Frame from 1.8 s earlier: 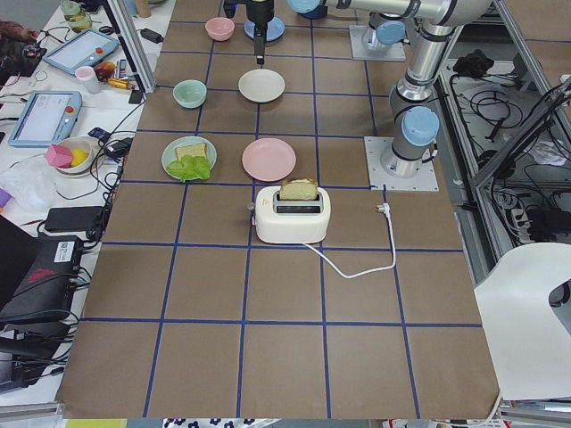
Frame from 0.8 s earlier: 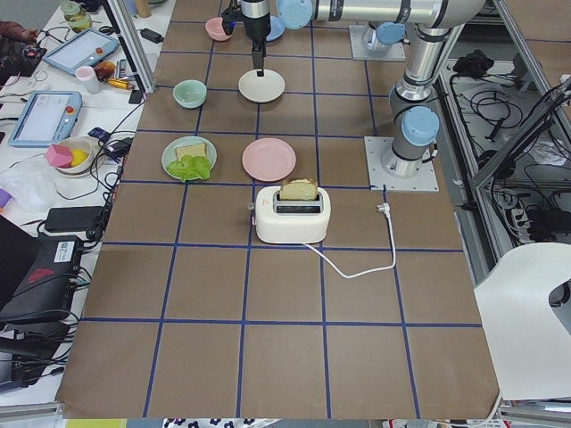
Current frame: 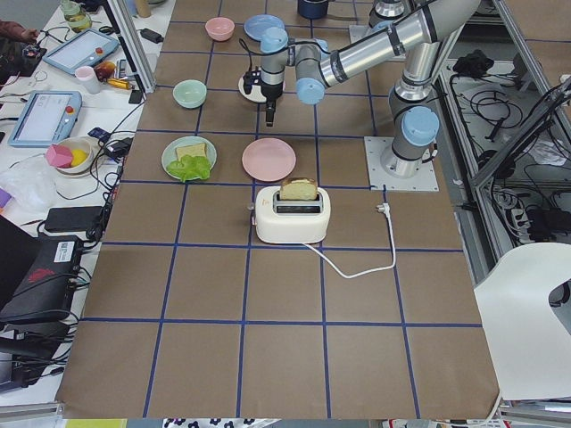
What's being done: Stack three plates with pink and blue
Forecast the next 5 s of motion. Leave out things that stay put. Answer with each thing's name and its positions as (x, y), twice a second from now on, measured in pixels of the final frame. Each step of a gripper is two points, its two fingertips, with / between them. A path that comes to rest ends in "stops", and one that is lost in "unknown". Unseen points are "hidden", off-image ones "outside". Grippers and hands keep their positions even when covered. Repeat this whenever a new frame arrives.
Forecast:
pink plate: (269, 159) (269, 159) (269, 159) (267, 161) (260, 156) (252, 148) (250, 123) (248, 98) (249, 77) (258, 77) (262, 78)
blue plate: (264, 28) (264, 28) (264, 28) (264, 28) (264, 28) (264, 28) (263, 26) (262, 25) (261, 22) (259, 8) (258, 1)
left gripper: (269, 127)/(269, 122) (272, 136)/(272, 132) (272, 144)/(272, 139) (270, 145)/(270, 142) (266, 140)/(266, 137) (262, 131)/(262, 129) (260, 107)/(260, 104) (259, 82)/(259, 80) (259, 62)/(259, 60) (265, 61)/(265, 59) (267, 62)/(267, 60)

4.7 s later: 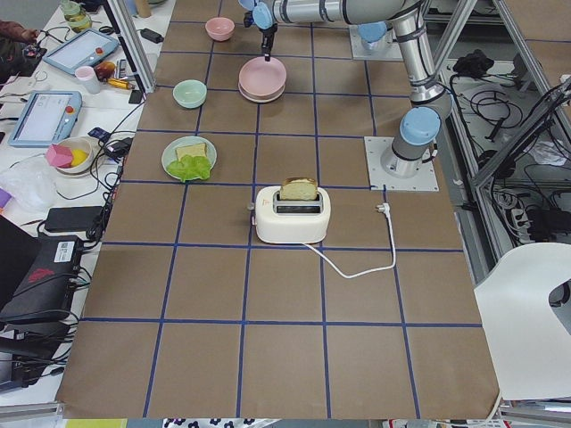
blue plate: (258, 1) (258, 1) (257, 1) (257, 2) (257, 4) (258, 6) (257, 24) (255, 42) (258, 60) (264, 77) (263, 79)
left gripper: (268, 61)/(268, 59) (266, 63)/(266, 61) (264, 66)/(264, 63) (262, 68)/(262, 65) (256, 60)/(256, 57) (250, 51)/(250, 47) (242, 50)/(242, 47) (235, 50)/(235, 46) (236, 56)/(236, 53) (253, 82)/(252, 77) (253, 80)/(252, 76)
right gripper: outside outside outside outside outside outside outside (256, 31)/(256, 29) (259, 44)/(259, 42) (264, 61)/(264, 58) (263, 63)/(263, 60)

